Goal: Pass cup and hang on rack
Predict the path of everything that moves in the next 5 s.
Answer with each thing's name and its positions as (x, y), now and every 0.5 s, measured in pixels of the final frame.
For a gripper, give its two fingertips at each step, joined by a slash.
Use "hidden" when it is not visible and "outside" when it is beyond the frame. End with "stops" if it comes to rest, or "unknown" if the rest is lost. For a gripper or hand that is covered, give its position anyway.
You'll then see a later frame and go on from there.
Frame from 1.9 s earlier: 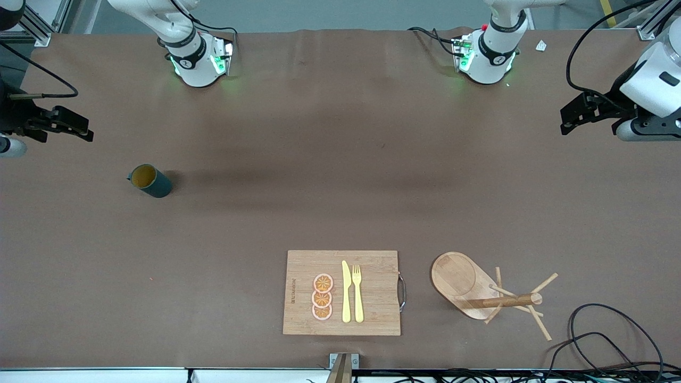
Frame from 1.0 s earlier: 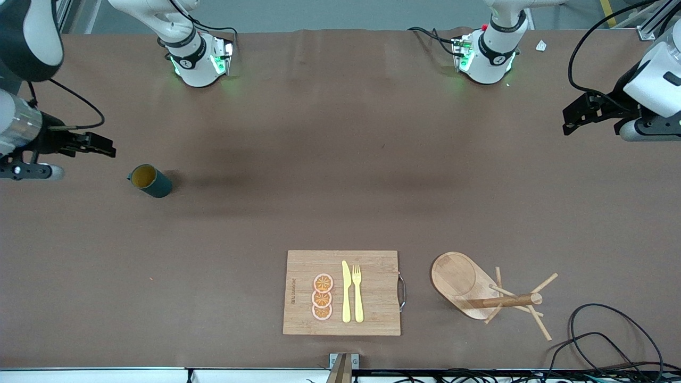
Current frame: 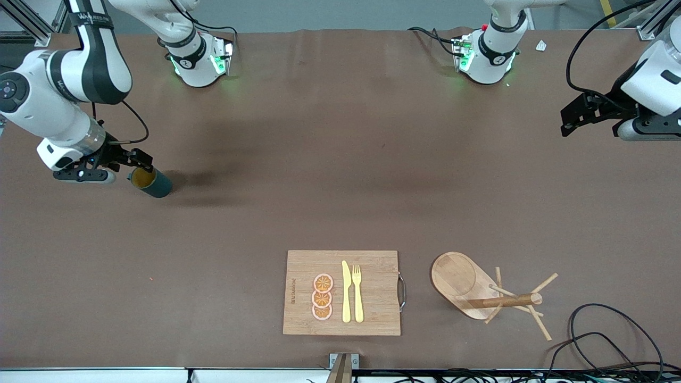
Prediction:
dark teal mug: (150, 181) (150, 181) (150, 181) (150, 181) (150, 181) (150, 181) (152, 179) (180, 162) (250, 137) (316, 139) (343, 163)
robot's right gripper: (119, 169)/(149, 170) (129, 177)/(158, 178) (134, 178)/(162, 179) (141, 176)/(168, 178) (150, 178)/(167, 179) (159, 180)/(164, 180) (161, 181)/(162, 181) (183, 164)/(185, 165) (261, 134)/(262, 134) (331, 150)/(332, 151) (348, 166)/(349, 167)

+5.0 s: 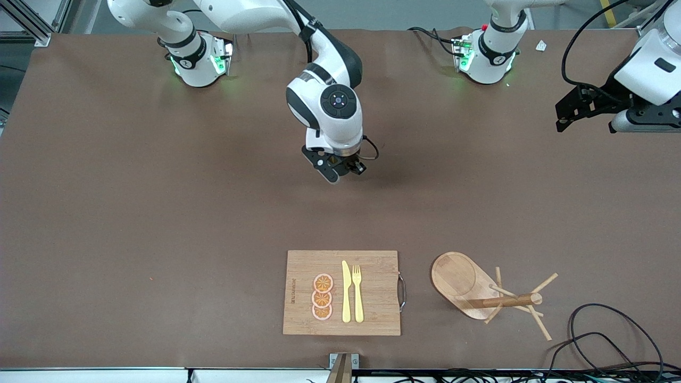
dark teal mug: (343, 163) (351, 168) (354, 175) stops
robot's left gripper: (560, 129)/(608, 129) (554, 128)/(602, 130) (547, 135)/(594, 136) (531, 138)/(576, 137) (532, 138)/(577, 137) (531, 139)/(576, 138) (517, 135)/(562, 136) (453, 134)/(497, 133) (373, 143)/(410, 134) (332, 147)/(361, 131) (327, 156)/(351, 140)
robot's right gripper: (347, 166)/(348, 167) (358, 170)/(359, 171) (362, 179)/(363, 180) (359, 186)/(360, 187) (359, 186)/(361, 188) (362, 174)/(377, 191) (350, 159)/(375, 177) (249, 170)/(283, 177) (170, 125)/(207, 126) (84, 137)/(123, 137) (66, 147)/(107, 147)

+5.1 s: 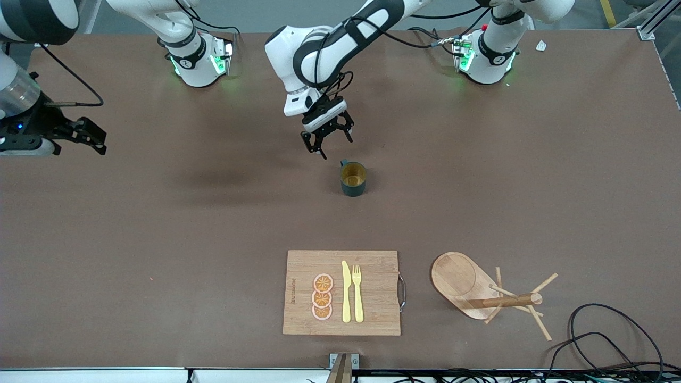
dark teal mug: (353, 179) (353, 179) (353, 179) (353, 179) (353, 179) (350, 182) (352, 187) (358, 195) (385, 217) (427, 244) (451, 263)
robot's left gripper: (326, 157)/(350, 142) (331, 167)/(353, 153) (334, 169)/(354, 155) (335, 169)/(353, 156) (339, 170)/(352, 161) (340, 171)/(345, 167) (332, 178)/(337, 174) (345, 179)/(350, 174) (381, 205)/(385, 199) (431, 234)/(433, 226) (461, 255)/(461, 247)
robot's right gripper: (60, 152)/(102, 152) (10, 155)/(56, 153) stops

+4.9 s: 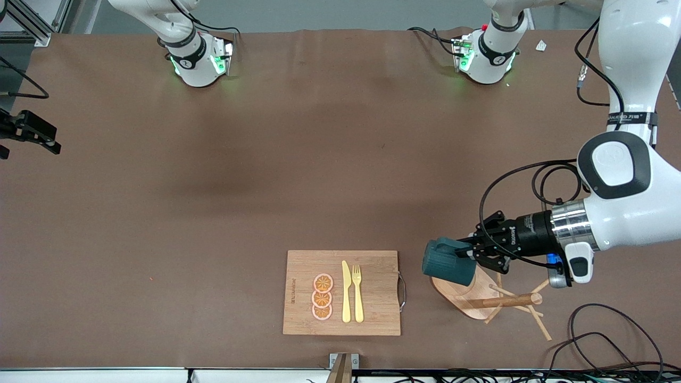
dark teal mug: (449, 262) (462, 270) (473, 277) (482, 282) (490, 287) stops
robot's left gripper: (457, 253)/(458, 245) (474, 263)/(474, 255) (486, 271)/(484, 262) (496, 276)/(494, 267) (505, 280)/(503, 272) (505, 280)/(502, 272) (503, 280)/(501, 272) (506, 281)/(504, 273) (506, 281)/(503, 273) (511, 289)/(504, 266) (520, 280)/(516, 247)

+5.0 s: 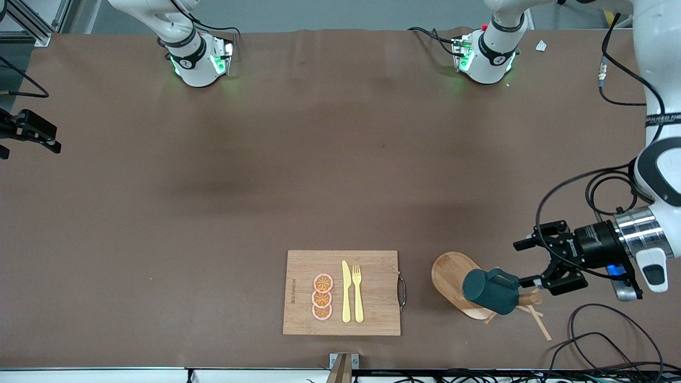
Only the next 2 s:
robot's left gripper: (522, 282)/(516, 248) (513, 235)/(534, 213) (555, 183)/(599, 179) (572, 129)/(623, 126) (571, 124)/(618, 121)

